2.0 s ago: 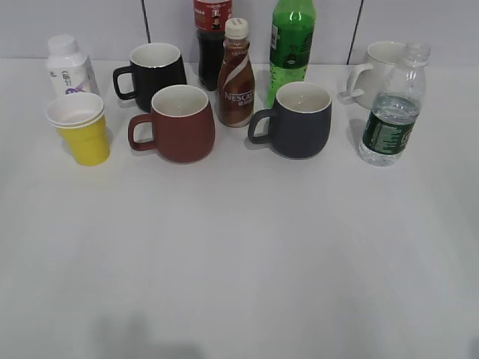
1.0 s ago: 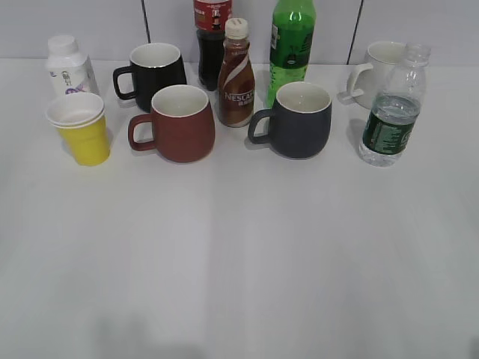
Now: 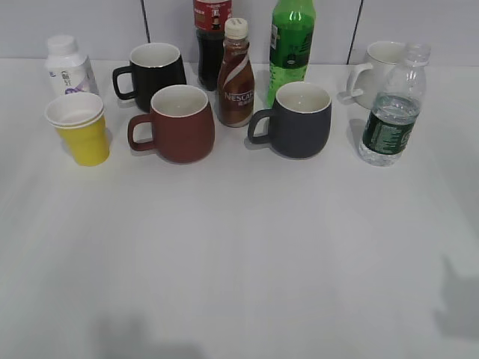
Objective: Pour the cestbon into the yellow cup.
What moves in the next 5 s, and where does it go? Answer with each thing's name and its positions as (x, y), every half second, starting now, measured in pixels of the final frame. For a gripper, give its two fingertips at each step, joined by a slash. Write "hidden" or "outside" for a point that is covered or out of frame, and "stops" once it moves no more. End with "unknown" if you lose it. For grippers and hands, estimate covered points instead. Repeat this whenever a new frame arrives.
yellow paper cup: (81, 129) (81, 129) (81, 129) (81, 129) (81, 129) (81, 129) (81, 133) (80, 138) (85, 143) (113, 155) (157, 161)
robot's left gripper: outside outside (33, 160)/(71, 163) (48, 159)/(85, 164) (53, 161)/(97, 167) (65, 151)/(107, 155) (63, 122)/(103, 128) (81, 121)/(108, 126) (85, 145)/(108, 153) (121, 151)/(140, 164) (176, 153)/(193, 171)
robot's right gripper: outside outside (467, 83)/outside (439, 109)/(478, 108) (418, 116)/(455, 111) (414, 120)/(451, 115) (410, 123)/(446, 118) (410, 122)/(446, 117) (383, 138)/(429, 130) (363, 133)/(406, 126) (365, 114)/(394, 110)

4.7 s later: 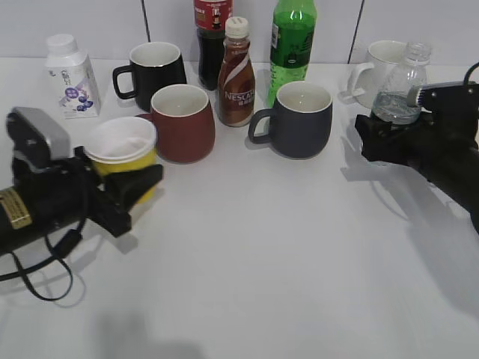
yellow paper cup: (125, 161) (181, 161) (238, 162) (266, 161) (274, 158) (283, 155) (285, 160) (288, 166) (290, 169) stops
clear water bottle with green label: (395, 106) (392, 96) (390, 85) (384, 80) (377, 78) (370, 76) (366, 76) (364, 76) stops
robot's left gripper: (138, 157)/(156, 172) (203, 149)/(220, 167) (254, 165)/(271, 185) (271, 164)/(288, 184) (285, 153)/(301, 173) (291, 155)/(306, 176) (293, 161)/(308, 184) (297, 167)/(310, 191) (298, 168)/(311, 193) stops
robot's right gripper: (361, 122)/(402, 116) (361, 116)/(389, 111) (357, 103)/(386, 82) (348, 101)/(371, 69) (339, 84)/(359, 48) (340, 79)/(354, 41) (334, 80)/(346, 42) stops

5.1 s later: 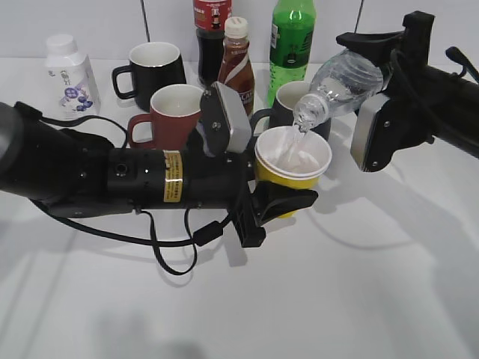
yellow paper cup: (291, 171) (291, 171) (291, 171) (291, 171) (291, 170) (270, 136) (230, 106) (169, 92) (116, 94) (76, 91) (77, 110)
clear water bottle with green label: (362, 77) (362, 77) (362, 77) (362, 75) (363, 74) (369, 54) (377, 27) (386, 36) (407, 65) (415, 74) (416, 74)
robot's left gripper: (299, 171)/(311, 196) (299, 171)/(311, 197) (299, 172)/(311, 197) (299, 172)/(311, 197) (300, 170)/(312, 196) (288, 141)/(302, 163) (248, 101)/(264, 120) (183, 85)/(201, 100) (133, 100)/(152, 111) (77, 86)/(99, 95) (86, 111)/(107, 118)
robot's right gripper: (336, 77)/(343, 40) (336, 77)/(343, 40) (337, 76)/(342, 40) (337, 76)/(343, 39) (335, 76)/(344, 38) (327, 57)/(353, 20) (337, 22)/outside (357, 29)/(388, 23) (377, 86)/(409, 83) (382, 88)/(414, 85) (383, 87)/(416, 84)

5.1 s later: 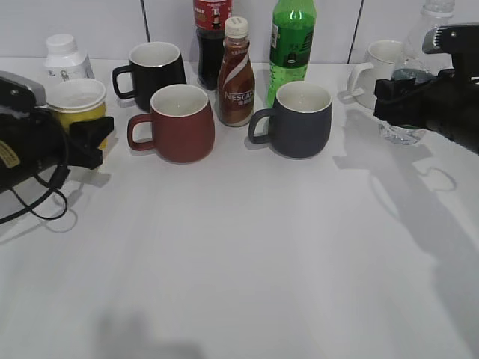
yellow paper cup: (79, 117) (90, 119) (90, 120) stops
clear water bottle with green label: (416, 74) (416, 74) (416, 74) (408, 75) (394, 92) (393, 98) stops
robot's left gripper: (88, 116)/(109, 123) (97, 118)/(117, 125) (92, 117)/(123, 128) (85, 123)/(117, 135) (73, 131)/(107, 143) (69, 136)/(103, 147) (42, 147)/(80, 153) (9, 150)/(54, 151) outside outside outside
robot's right gripper: (383, 87)/(416, 84) (384, 87)/(416, 84) (384, 87)/(417, 83) (379, 88)/(411, 83) (364, 108)/(393, 103) (358, 112)/(399, 106) (368, 140)/(411, 136) (390, 161)/(431, 159) (448, 213)/outside outside outside

